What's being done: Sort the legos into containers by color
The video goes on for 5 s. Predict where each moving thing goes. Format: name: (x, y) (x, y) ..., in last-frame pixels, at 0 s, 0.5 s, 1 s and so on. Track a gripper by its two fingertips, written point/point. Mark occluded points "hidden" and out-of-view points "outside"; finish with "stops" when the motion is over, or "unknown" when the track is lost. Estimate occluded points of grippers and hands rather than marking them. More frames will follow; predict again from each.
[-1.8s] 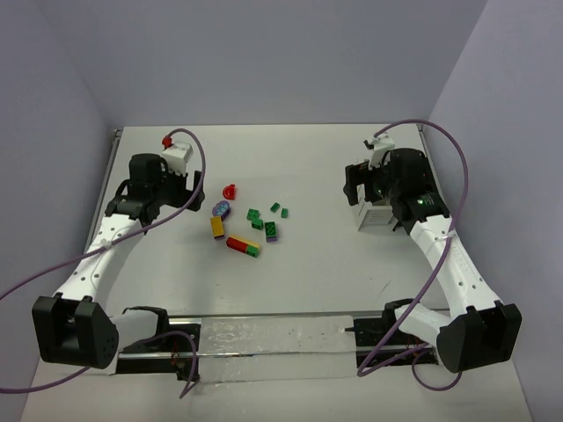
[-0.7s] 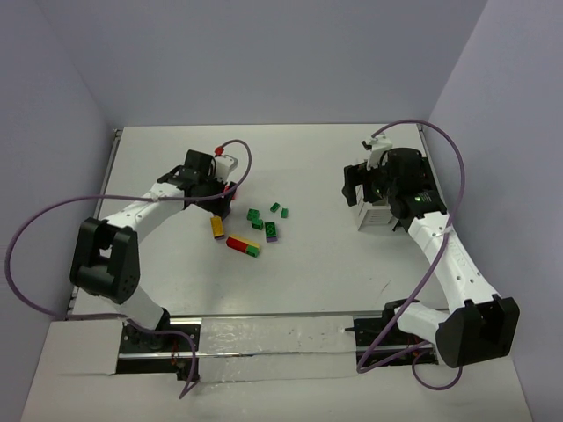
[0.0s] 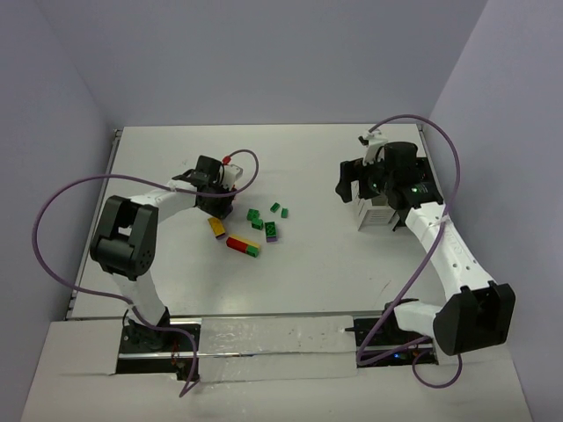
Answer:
round purple lego with blue print: hidden (241, 180) (267, 193) (272, 196) (273, 197) (314, 170) (380, 164) (419, 161) (414, 168) (410, 175) hidden
robot's left gripper: (216, 211)/(226, 216) (224, 189)/(234, 195) (255, 195)/(263, 203) (262, 198)/(270, 207) (263, 198)/(271, 207) (244, 182)/(264, 201) (237, 181)/(259, 198) (236, 181)/(259, 198) (238, 185)/(260, 201) (247, 201)/(266, 215) (264, 211)/(274, 234)
robot's right gripper: (337, 189)/(364, 180) (316, 180)/(338, 179) (283, 178)/(299, 179) (272, 188)/(285, 192) (269, 197)/(274, 198) (305, 176)/(311, 177) (418, 144)/(431, 143) (417, 162)/(429, 160) (414, 165)/(426, 164) (401, 163)/(428, 160) (379, 163)/(405, 157)

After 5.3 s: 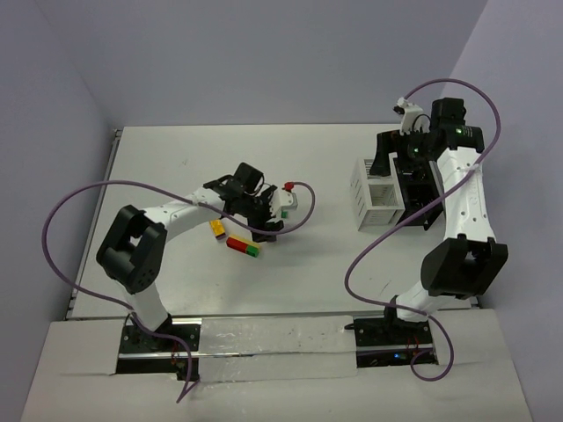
green rectangular lego brick: (271, 229) (271, 229) (271, 223) (270, 175) (261, 166) (259, 170) (258, 171) (259, 173) (257, 172) (242, 155) (261, 162)
small purple lego brick: (271, 236) (271, 236) (272, 228) (274, 180) (267, 169) (265, 174) (265, 176) (266, 178) (270, 178) (347, 169) (401, 167)
robot's left gripper: (272, 217)/(276, 240) (272, 222)/(274, 240) (271, 222)/(273, 235) (266, 167)/(273, 175) (258, 169)/(260, 162) (259, 173)/(260, 164) (260, 174)/(260, 165) (261, 176)/(261, 166) (258, 175)/(258, 166) (243, 157)/(247, 152) (262, 164)/(272, 166)
robot's right gripper: (371, 172)/(396, 167) (366, 175)/(390, 169) (353, 183)/(376, 179) (335, 177)/(355, 174) (287, 179)/(306, 157) (266, 185)/(285, 159) (265, 180)/(275, 166) (263, 180)/(271, 167) (264, 180)/(270, 169) (351, 164)/(362, 157) (410, 160)/(422, 158)

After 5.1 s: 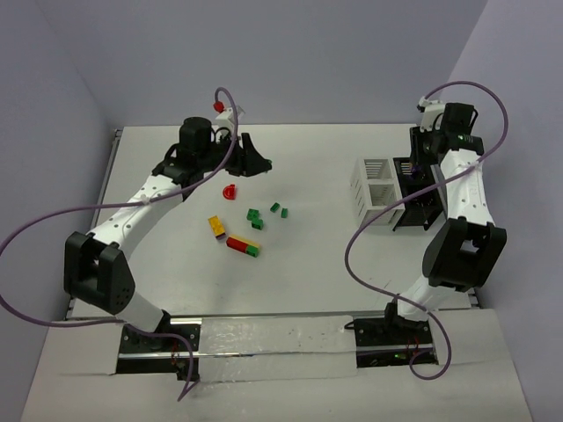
green rectangular lego brick: (267, 164) hidden (297, 163) (296, 167) (295, 173) (297, 168) (341, 161) (376, 160) hidden hidden hidden
robot's left gripper: (262, 164)/(272, 166) (278, 161)/(288, 165) (292, 159)/(300, 160) (299, 172)/(300, 167) (298, 175)/(298, 169) (288, 172)/(290, 160) (212, 143)/(234, 144) (193, 172)/(219, 181) (208, 194)/(215, 220) (217, 208)/(206, 231) (222, 218)/(210, 234)
robot's right gripper: (412, 160)/(424, 158) (413, 162)/(429, 159) (385, 157)/(410, 149) (304, 180)/(320, 157) (292, 178)/(303, 161) (296, 171)/(303, 161) (367, 152)/(378, 149) (373, 156)/(384, 154) (367, 163)/(388, 158) (358, 164)/(385, 159) (353, 163)/(379, 158)

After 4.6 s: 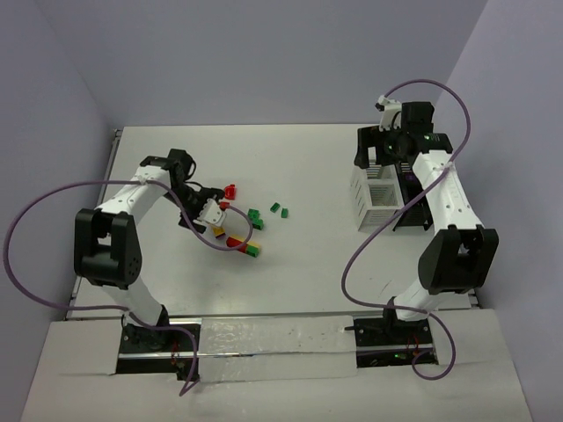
yellow curved lego brick: (216, 226) hidden hidden hidden hidden (246, 188) (251, 190) (255, 193) (251, 188) (247, 172) (253, 165)
purple curved lego brick: (218, 231) hidden hidden hidden hidden (254, 191) (259, 193) (263, 196) (281, 194) (347, 175) (417, 159)
robot's left gripper: (218, 209)/(206, 231) (223, 221)/(211, 236) (222, 226)/(215, 234) (220, 230)/(214, 238) (236, 192)/(234, 201) (252, 185)/(252, 190) (257, 184)/(255, 190) (261, 188)/(259, 193) (263, 188)/(262, 193) (246, 163)/(247, 168) (255, 160)/(260, 165)
robot's right gripper: (355, 162)/(382, 157) (353, 163)/(379, 159) (347, 166)/(373, 160) (342, 165)/(368, 159) (325, 172)/(347, 159) (280, 193)/(291, 169) (266, 203)/(271, 183) (262, 201)/(265, 186) (263, 197)/(265, 190) (350, 168)/(357, 164) (417, 151)/(429, 150)

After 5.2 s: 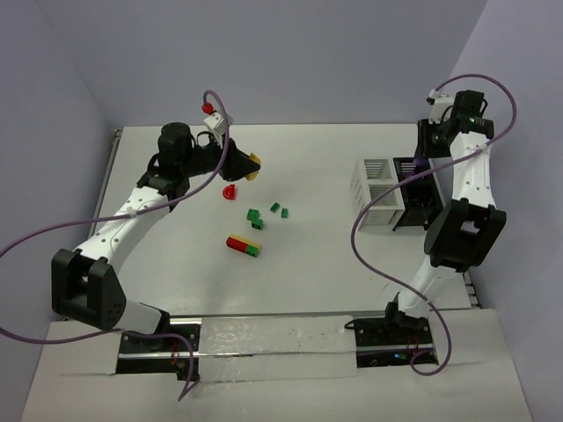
yellow curved lego brick: (252, 167) (253, 169) (254, 166) (245, 162) (246, 161) (250, 163) hidden (281, 154) (388, 176) (417, 184) (420, 191)
purple curved lego brick: (420, 162) (418, 174) (418, 175) hidden (418, 175) (418, 175) (418, 175) (418, 175) hidden (418, 175) hidden
robot's left gripper: (254, 160)/(260, 165) (256, 163)/(261, 167) (256, 163)/(259, 164) (248, 159)/(247, 154) (252, 160)/(251, 151) (255, 158)/(253, 148) (255, 158)/(252, 148) (245, 163)/(245, 138) (219, 149)/(242, 148) (219, 161)/(244, 172) (221, 162)/(245, 176)
robot's right gripper: (417, 156)/(428, 155) (414, 158)/(430, 156) (381, 150)/(407, 144) (289, 154)/(311, 137) (246, 169)/(271, 149) (241, 164)/(265, 150) (250, 159)/(258, 155) (279, 156)/(286, 152) (394, 176)/(401, 172) (430, 186)/(437, 182) (429, 192)/(435, 188)

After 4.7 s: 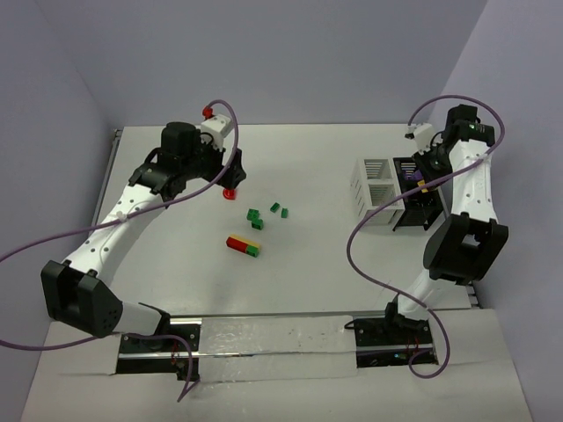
yellow curved lego brick: (422, 186) (419, 196) (417, 204) (416, 206) (416, 206) (416, 206) (416, 206) hidden hidden hidden hidden
red rounded lego piece: (230, 192) (230, 192) (230, 192) (230, 192) (230, 192) (231, 192) (234, 189) (255, 185) (282, 184) (287, 190) (295, 191)
robot's left gripper: (221, 162)/(245, 175) (221, 163)/(245, 177) (226, 172)/(247, 186) (222, 185)/(239, 194) (225, 192)/(237, 194) (228, 193)/(236, 194) (232, 193)/(236, 194) (247, 177)/(250, 178) (278, 192)/(281, 194) (285, 198)/(287, 200) (278, 193)/(291, 206)
robot's right gripper: (429, 189)/(436, 185) (426, 196)/(437, 189) (413, 196)/(436, 181) (360, 185)/(382, 167) (344, 194)/(367, 179) (343, 193)/(366, 179) (341, 193)/(364, 178) (319, 188)/(339, 182) (291, 179)/(305, 181) (288, 186)/(295, 188) (288, 191)/(291, 191)

